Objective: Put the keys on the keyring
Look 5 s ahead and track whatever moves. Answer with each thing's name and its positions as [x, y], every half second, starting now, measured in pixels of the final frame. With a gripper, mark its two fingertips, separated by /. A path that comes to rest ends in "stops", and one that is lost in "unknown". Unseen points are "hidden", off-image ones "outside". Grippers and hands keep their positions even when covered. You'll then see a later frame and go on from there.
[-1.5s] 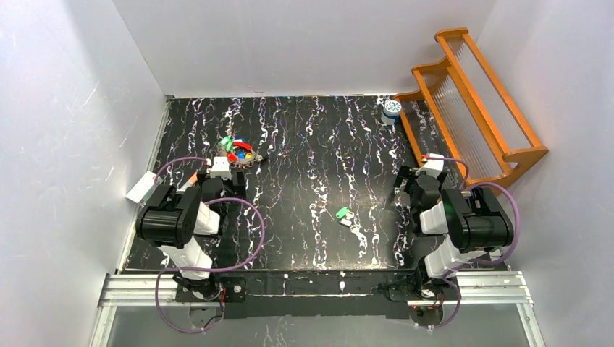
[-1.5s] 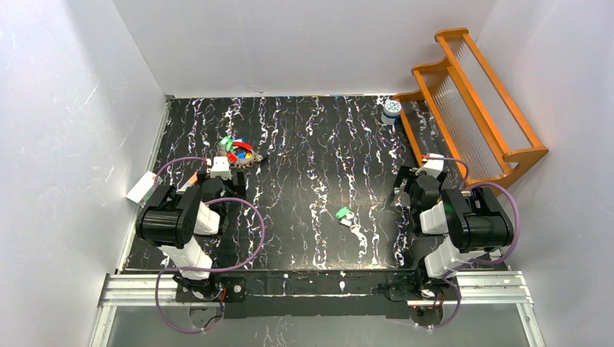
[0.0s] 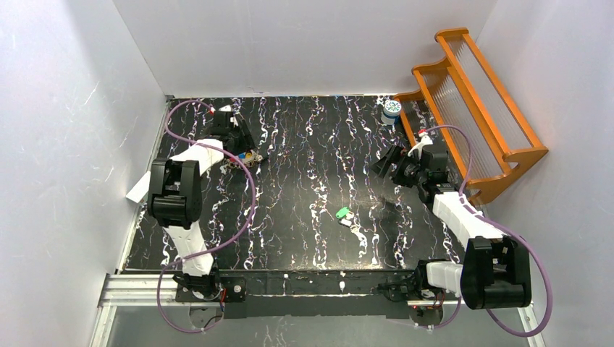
large keyring with red grip and tagged keys: [243, 156] [270, 164] [296, 171] [299, 184] [299, 184] [298, 186] [297, 188] [295, 193] stops
robot's left gripper: [240, 152]/[253, 146] [253, 151]/[265, 146] [293, 178]/[304, 178] [277, 178]/[295, 174] [269, 195]/[284, 188] [276, 206]/[287, 199] [278, 210]/[285, 203] [272, 200]/[280, 194] [274, 208]/[280, 202] [276, 205]/[282, 200] [276, 200]/[282, 195]
robot's right gripper: [371, 166]/[389, 173] [364, 172]/[381, 178] [354, 183]/[369, 187] [325, 190]/[340, 189] [315, 174]/[330, 171] [303, 162]/[316, 158] [305, 178]/[315, 176] [308, 196]/[319, 194] [310, 194]/[322, 192] [302, 211]/[309, 209] [302, 194]/[308, 191]

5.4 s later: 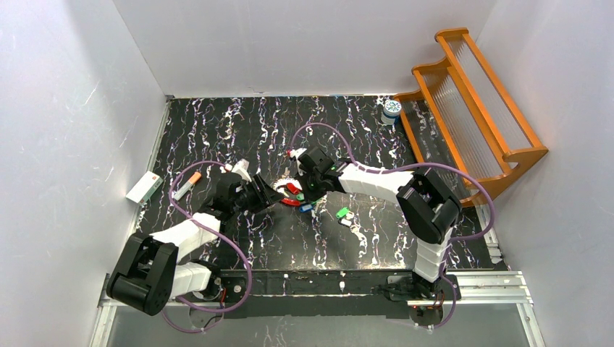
robot's right gripper: [305, 199]/[306, 199] [319, 200]/[319, 200] [328, 195]/[332, 193] [318, 194]/[328, 190] [318, 203]/[320, 202] [311, 204]/[319, 200] [316, 204]/[324, 202] [303, 216]/[309, 213] [311, 207]/[321, 204] [305, 208]/[313, 205] [303, 215]/[314, 209]

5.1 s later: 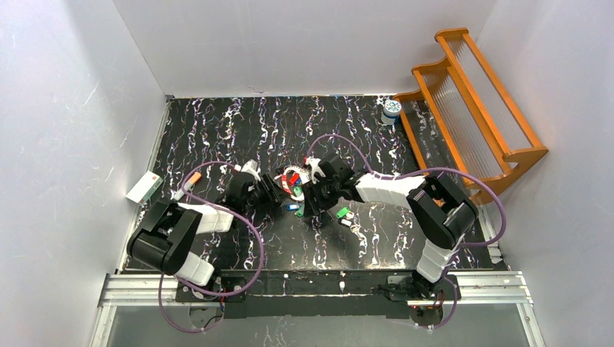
robot's left gripper: [283, 200]/[290, 196] [297, 215]/[302, 212] [295, 212]/[302, 209] [278, 203]/[284, 198] [276, 206]/[283, 201] [283, 210]/[290, 205] [292, 215]/[296, 213] [291, 211]/[294, 210] [283, 202]/[287, 200] stops
robot's right gripper: [305, 214]/[316, 208] [313, 204]/[324, 202] [311, 209]/[322, 205] [295, 215]/[300, 212] [305, 217]/[310, 214] [311, 206]/[319, 204] [310, 209]/[317, 207] [310, 213]/[317, 211] [310, 212]/[317, 209] [312, 218]/[318, 216] [301, 197]/[304, 196]

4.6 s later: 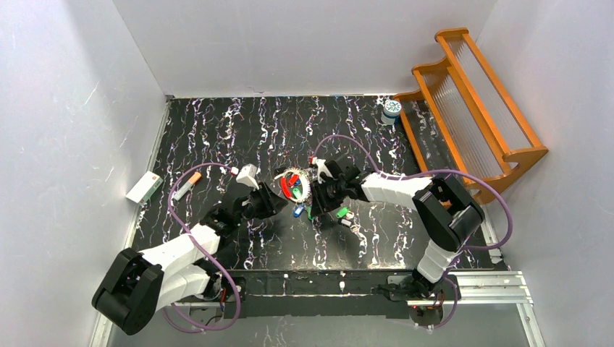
large keyring with red grip and tagged keys: [296, 187] [296, 187] [301, 185] [308, 184] [310, 184] [302, 193] [293, 203] [288, 209] stops
robot's left gripper: [282, 202]/[287, 201] [284, 204]/[288, 202] [285, 205]/[289, 204] [285, 212]/[291, 210] [287, 213]/[293, 210] [286, 213]/[293, 210] [282, 205]/[288, 203] [272, 214]/[276, 212] [276, 208]/[280, 207] [277, 202]/[283, 200] [283, 207]/[288, 206]
robot's right gripper: [311, 214]/[317, 211] [302, 199]/[304, 198] [310, 196]/[312, 195] [322, 185]/[332, 183] [326, 180]/[336, 178] [323, 195]/[327, 194] [302, 214]/[311, 212] [307, 209]/[314, 207] [307, 221]/[310, 220] [309, 221]/[315, 220] [298, 224]/[305, 221]

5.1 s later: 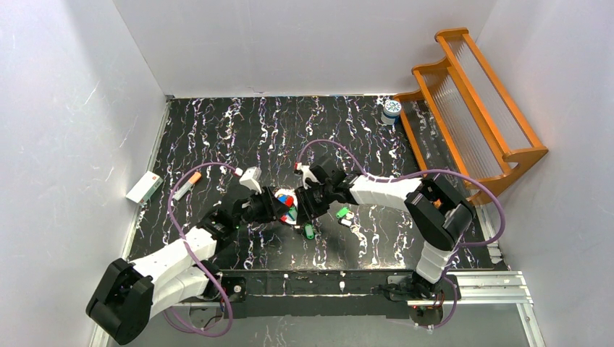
robot's left gripper: [283, 208]/[288, 207] [279, 208]/[284, 206] [271, 209]/[276, 207] stops
robot's right gripper: [297, 223]/[303, 220] [294, 226]/[300, 222] [290, 227]/[296, 224] [293, 226]/[300, 222] [295, 225]/[300, 223] [296, 223]/[297, 223] [299, 212]/[299, 212] [300, 211]/[306, 207] [298, 214]/[304, 213] stops

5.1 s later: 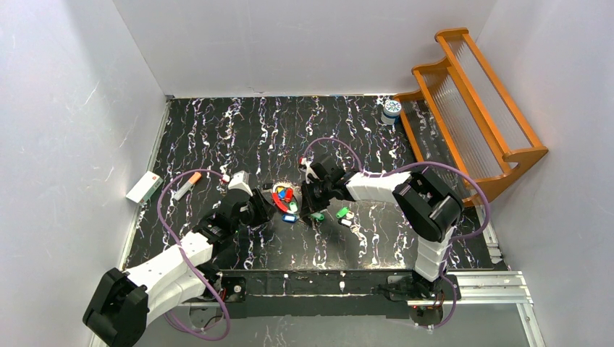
large keyring with red grip and tagged keys: [286, 200] [286, 200] [287, 200] [289, 201] [289, 201] [289, 201] [289, 201] [293, 203] [298, 207] [308, 220] [312, 226]
robot's left gripper: [270, 210]/[276, 208] [270, 210]/[276, 208] [270, 209]/[276, 207] [270, 209]/[276, 207] [270, 209]/[276, 207] [270, 209]/[276, 207] [270, 210]/[276, 208] [270, 206]/[276, 205] [275, 185]/[282, 186] [291, 187]/[298, 193] [298, 199]/[301, 209]
robot's right gripper: [301, 214]/[302, 214] [306, 209]/[306, 209] [303, 214]/[303, 214] [305, 213]/[310, 210] [300, 213]/[306, 212] [299, 218]/[304, 216] [305, 215]/[305, 215] [308, 204]/[308, 203] [309, 194]/[309, 194] [310, 202]/[311, 201] [310, 208]/[310, 207]

